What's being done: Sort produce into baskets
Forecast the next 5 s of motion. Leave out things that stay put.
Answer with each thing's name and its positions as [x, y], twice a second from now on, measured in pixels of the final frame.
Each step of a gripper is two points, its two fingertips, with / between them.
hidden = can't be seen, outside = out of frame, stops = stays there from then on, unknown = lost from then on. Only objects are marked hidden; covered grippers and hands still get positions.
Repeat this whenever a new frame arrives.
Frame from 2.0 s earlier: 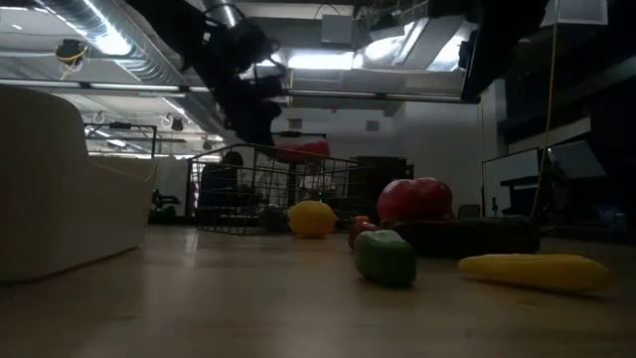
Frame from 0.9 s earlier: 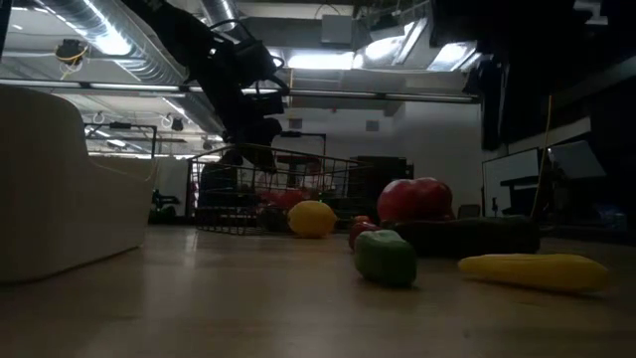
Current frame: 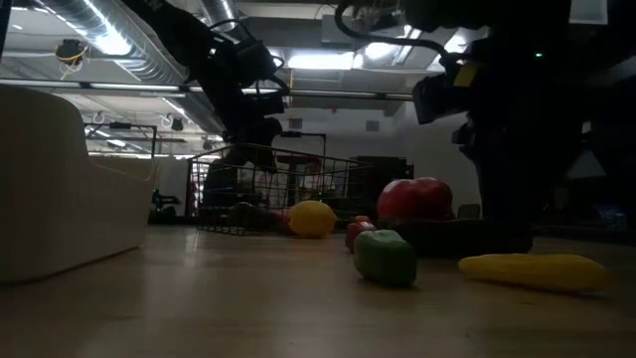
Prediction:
dark green cucumber: [454, 238] [453, 237] [450, 235] [438, 178] [378, 102] [338, 120] [321, 136] [304, 152] [291, 168] [288, 182] [285, 196]
robot's left gripper: [269, 171]/[275, 173] [269, 171]/[275, 173] [269, 171]/[275, 173] [269, 171]/[275, 173] [271, 155]/[277, 158] [275, 103]/[280, 103] [276, 93]/[281, 89] [259, 99]/[262, 95] [259, 99]/[263, 93] [261, 91]/[265, 82] [265, 76]/[267, 64]
robot's right gripper: [513, 232]/[494, 224] [512, 238]/[491, 232] [508, 236]/[495, 233] [495, 171]/[478, 173] [419, 107]/[409, 106] [365, 126]/[362, 123] [321, 138]/[321, 138] [316, 180]/[316, 177] [311, 181]/[311, 177] [305, 178]/[306, 171] [311, 124]/[312, 121]

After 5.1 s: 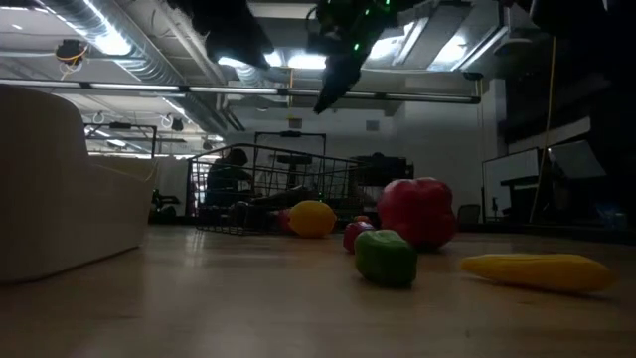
small glossy dark red pepper: [359, 238] [359, 238] [359, 238] [359, 238] [348, 240] [345, 240] [345, 240] [334, 169] [323, 99] [297, 124] [277, 164]
robot's left gripper: [270, 68]/[272, 54] [320, 29]/[320, 8] [361, 140]/[359, 135] [377, 193]/[379, 196] [370, 229]/[374, 230] [359, 247]/[362, 251] [359, 248]/[361, 251] [365, 196]/[368, 193] [339, 98]/[343, 91] [295, 132]/[301, 129] [279, 173]/[285, 172]
robot's right gripper: [317, 113]/[316, 111] [352, 79]/[347, 84] [387, 46]/[382, 57] [388, 21]/[380, 37] [390, 6]/[378, 25] [392, 11]/[380, 28] [404, 19]/[393, 35] [433, 69]/[419, 81] [424, 140]/[414, 144] [401, 170]/[393, 170] [378, 187]/[376, 188]

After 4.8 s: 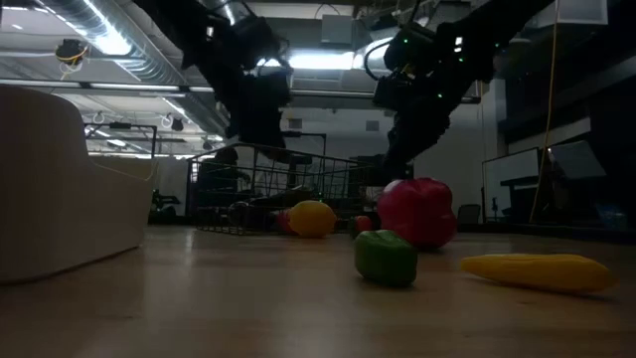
small glossy dark red pepper: [279, 154] [273, 180] [270, 220] stops
red strawberry: [362, 227] [362, 227] [362, 227] [362, 227] [362, 227] [362, 227] [364, 220] [342, 187] [279, 102] [214, 57] [165, 78]
robot's left gripper: [281, 159]/[287, 157] [274, 187]/[281, 187] [270, 188]/[280, 188] [270, 189]/[279, 189] [270, 188]/[280, 189] [270, 188]/[280, 188] [271, 188]/[280, 188] [274, 165]/[282, 164] [258, 90]/[266, 83] [207, 32]/[210, 14] [189, 24]/[182, 0]
robot's right gripper: [381, 174]/[379, 177] [381, 204]/[379, 205] [366, 199]/[367, 200] [357, 220]/[357, 216] [360, 231]/[362, 225] [360, 238]/[361, 232] [358, 233]/[359, 229] [343, 194]/[343, 196] [268, 97]/[267, 105] [203, 50]/[206, 62] [152, 70]/[160, 83]

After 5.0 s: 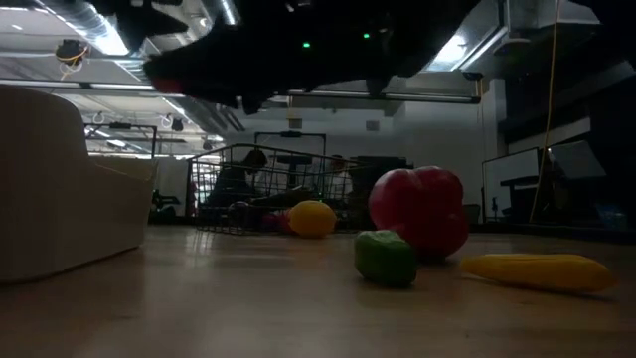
red strawberry: [165, 78] [121, 100] [125, 112] hidden hidden hidden hidden hidden hidden hidden hidden
robot's left gripper: [189, 24]/[182, 0] [175, 61]/[166, 43] [166, 77]/[156, 62] [170, 89]/[160, 76] stops
robot's right gripper: [152, 70]/[160, 83] [110, 93]/[123, 105] [113, 105]/[126, 116] [110, 108]/[131, 125] [174, 74]/[186, 94] [296, 80]/[308, 95] [323, 96]/[352, 120] [365, 115]/[409, 135] [378, 123]/[438, 138] [372, 125]/[461, 144] [369, 140]/[456, 157]

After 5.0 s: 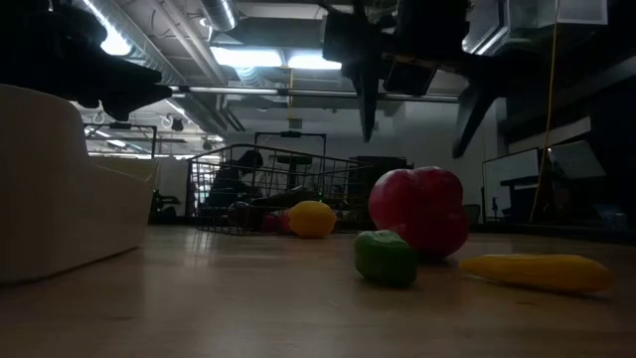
large red bell pepper: [418, 212] [416, 212] [414, 212] [405, 210] [386, 204] [346, 155] [317, 129] [311, 163] [307, 172] [294, 188] [278, 198]
robot's right gripper: [369, 140]/[456, 157] [364, 169]/[457, 183] [357, 199]/[447, 209] [359, 216]/[448, 224] [345, 205]/[414, 215] [316, 150]/[368, 162] [300, 117]/[336, 134] [291, 159]/[326, 173] [293, 164]/[328, 175] [289, 157]/[324, 169] [338, 97]/[347, 114]

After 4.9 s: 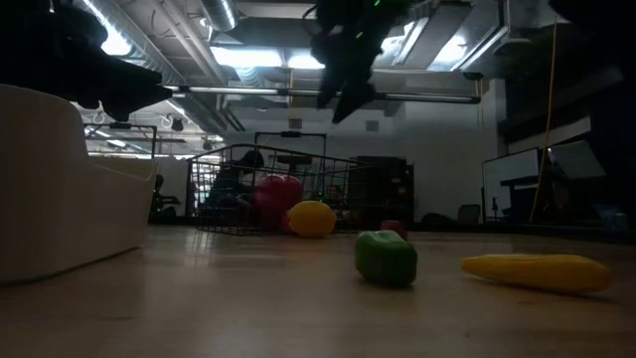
small pinkish-red radish: [394, 233] [394, 233] [394, 233] [394, 233] [394, 233] [396, 233] [390, 217] [326, 145] [302, 139] [298, 162] [322, 196]
robot's left gripper: [171, 91]/[160, 78] [171, 91]/[160, 78] [171, 91]/[160, 78] [171, 91]/[160, 78] [171, 91]/[160, 78] [171, 92]/[160, 77] [171, 89]/[161, 70] [171, 76]/[161, 55] [171, 74]/[161, 53] [172, 82]/[162, 62] [178, 71]/[168, 51]
robot's right gripper: [319, 109]/[334, 124] [403, 87]/[397, 108] [419, 149]/[393, 152] [410, 200]/[383, 194] [403, 228]/[379, 216] [405, 240]/[391, 232] [401, 230]/[392, 225] [327, 143]/[324, 139] [297, 134]/[298, 130] [299, 172]/[300, 167] [299, 174]/[301, 165]

